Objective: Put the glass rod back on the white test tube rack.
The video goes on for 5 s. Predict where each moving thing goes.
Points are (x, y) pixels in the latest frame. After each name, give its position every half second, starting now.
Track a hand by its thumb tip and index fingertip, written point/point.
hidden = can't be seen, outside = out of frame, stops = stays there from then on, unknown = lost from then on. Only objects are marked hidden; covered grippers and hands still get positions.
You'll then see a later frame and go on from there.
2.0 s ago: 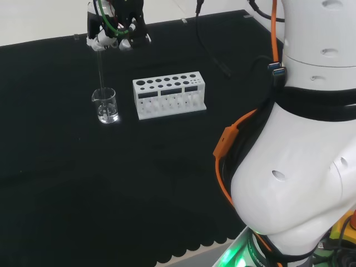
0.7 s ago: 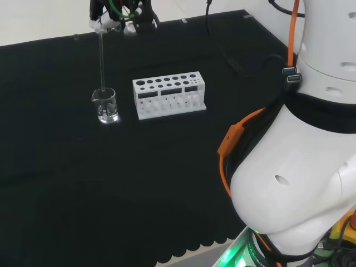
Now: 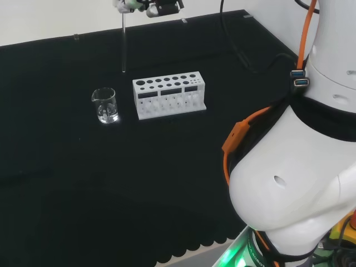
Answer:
glass rod: (123, 36) (135, 32) (140, 28) (149, 25) (152, 30) (148, 38) (143, 39) (142, 36) (152, 36) (149, 41) (145, 45)
robot hand: (118, 4)/(123, 9) (130, 2)/(135, 7) (136, 0)/(141, 4) (146, 0)/(150, 1) (150, 1)/(154, 4) (144, 7)/(149, 12) (139, 8)/(144, 13) (139, 5)/(144, 11) (148, 5)/(153, 12) (145, 10)/(150, 16) (139, 14)/(145, 20)

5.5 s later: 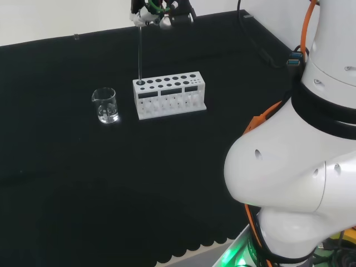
glass rod: (140, 48) (141, 51) (140, 50) (144, 48) (144, 52) (142, 54) (143, 59) (140, 66) (141, 70) (142, 73) (142, 76)
robot hand: (134, 18)/(140, 23) (136, 21)/(141, 27) (134, 21)/(140, 27) (139, 18)/(144, 24) (138, 23)/(143, 29) (137, 24)/(142, 30) (137, 29)/(143, 35) (132, 37)/(138, 42) (134, 42)/(139, 47) (136, 45)/(142, 50) (136, 47)/(141, 52)

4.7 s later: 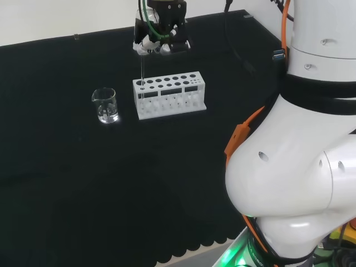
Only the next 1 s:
robot hand: (137, 47)/(142, 52) (135, 47)/(141, 53) (131, 32)/(144, 53)

